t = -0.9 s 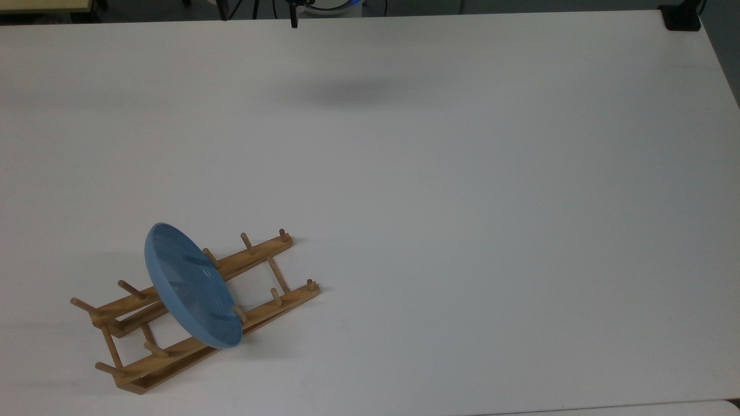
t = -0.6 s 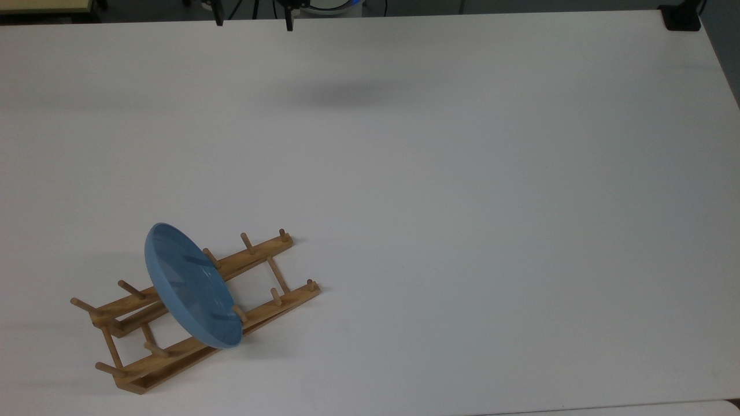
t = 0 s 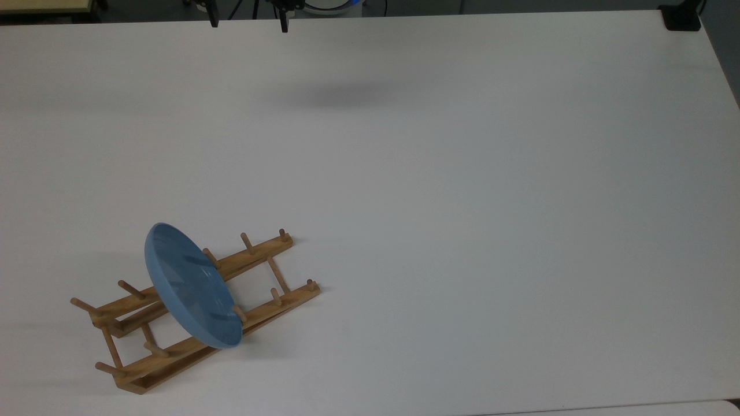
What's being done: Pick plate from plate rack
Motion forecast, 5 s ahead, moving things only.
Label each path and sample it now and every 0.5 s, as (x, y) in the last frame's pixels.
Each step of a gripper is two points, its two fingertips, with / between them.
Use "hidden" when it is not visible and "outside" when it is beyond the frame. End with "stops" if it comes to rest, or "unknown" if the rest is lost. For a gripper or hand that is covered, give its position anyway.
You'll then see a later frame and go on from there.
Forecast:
blue plate: (194, 285) (194, 285) (194, 285) (194, 285) (194, 285) (194, 285) (194, 285) (189, 285) (175, 273) (164, 270) (224, 273)
gripper: (219, 24)/(283, 29) (204, 56)/(271, 62) (160, 118)/(233, 132) (150, 183)/(198, 200) (130, 203)/(170, 220) (131, 219)/(169, 234) (136, 227)/(159, 236) (143, 233)/(148, 235) (112, 222)/(117, 225) (97, 212)/(100, 213) (168, 219)/(170, 221)

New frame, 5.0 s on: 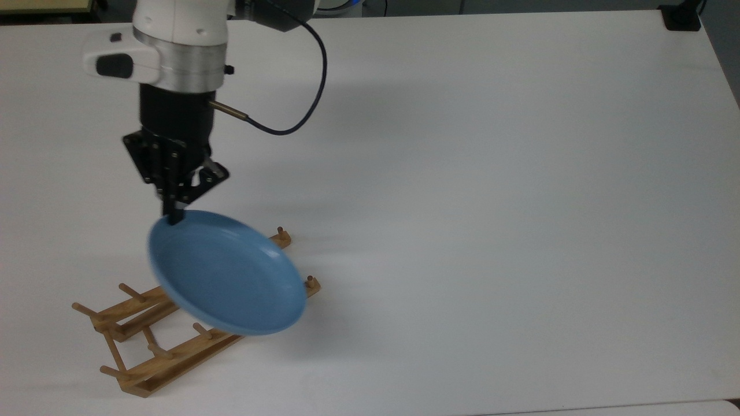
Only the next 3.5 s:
blue plate: (227, 273) (302, 218) (324, 150) (319, 121) (317, 127) (315, 133) stops
gripper: (170, 219)/(172, 221) (238, 188)/(241, 189) (260, 147)/(263, 146) (260, 136)/(262, 135) (265, 145)/(267, 144) (267, 161)/(273, 157) (242, 164)/(276, 143) (221, 130)/(278, 116)

